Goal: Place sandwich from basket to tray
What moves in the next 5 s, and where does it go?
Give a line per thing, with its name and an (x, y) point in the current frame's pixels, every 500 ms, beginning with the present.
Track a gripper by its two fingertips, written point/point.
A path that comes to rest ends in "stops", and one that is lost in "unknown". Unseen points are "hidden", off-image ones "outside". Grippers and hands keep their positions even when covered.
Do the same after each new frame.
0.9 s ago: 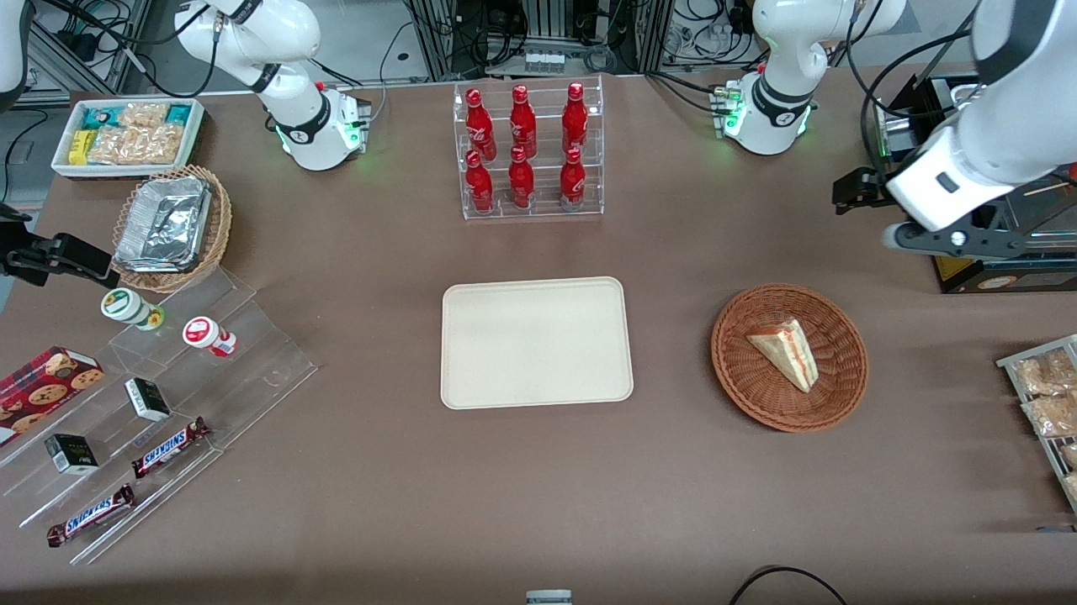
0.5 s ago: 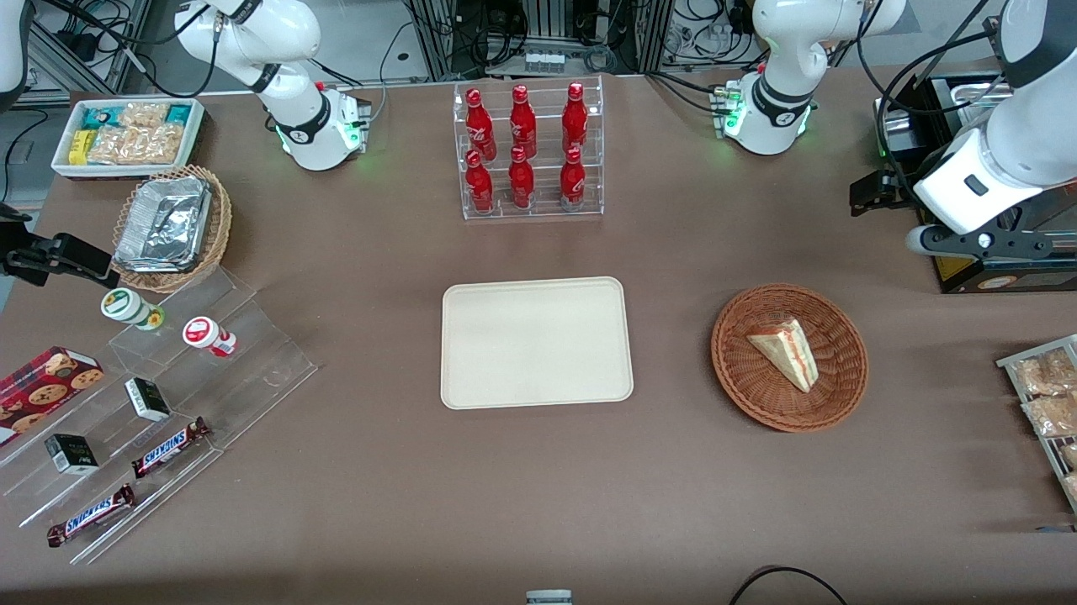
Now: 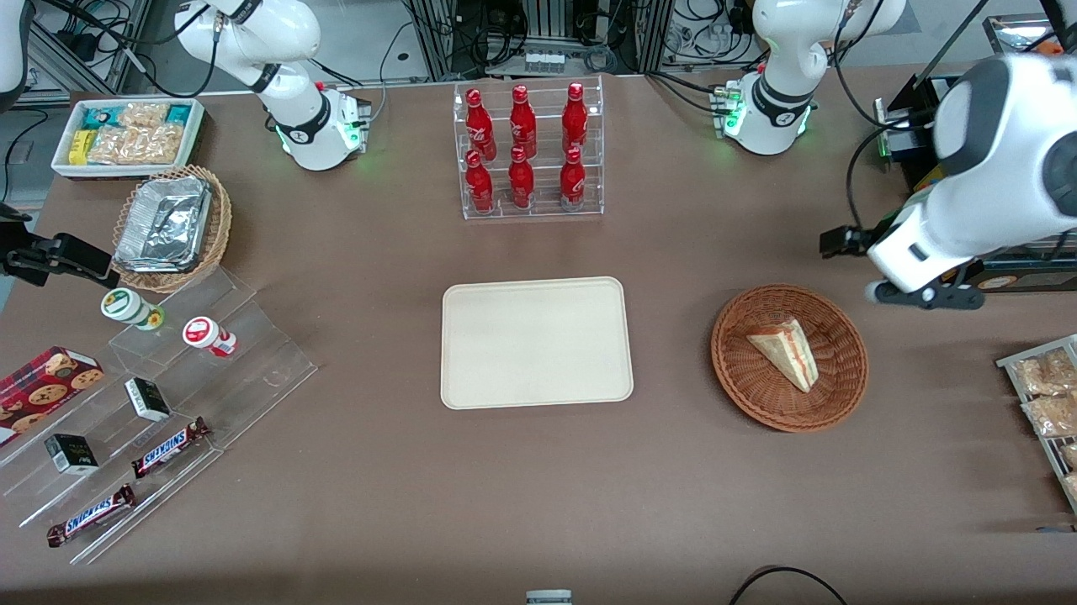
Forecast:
triangular sandwich: (786, 353) (786, 353) (786, 353) (786, 353) (784, 354) (771, 357) (668, 362) (579, 359) (545, 351) (535, 344) (535, 344)
gripper: (827, 253)/(886, 256) (794, 296)/(845, 295) (789, 340)/(825, 315) (778, 351)/(808, 322) (775, 351)/(793, 332) (772, 341)/(781, 335) (671, 340)/(681, 339) (574, 336)/(582, 335) (535, 333)/(544, 331) (523, 333)/(545, 328) (521, 326)/(568, 316)

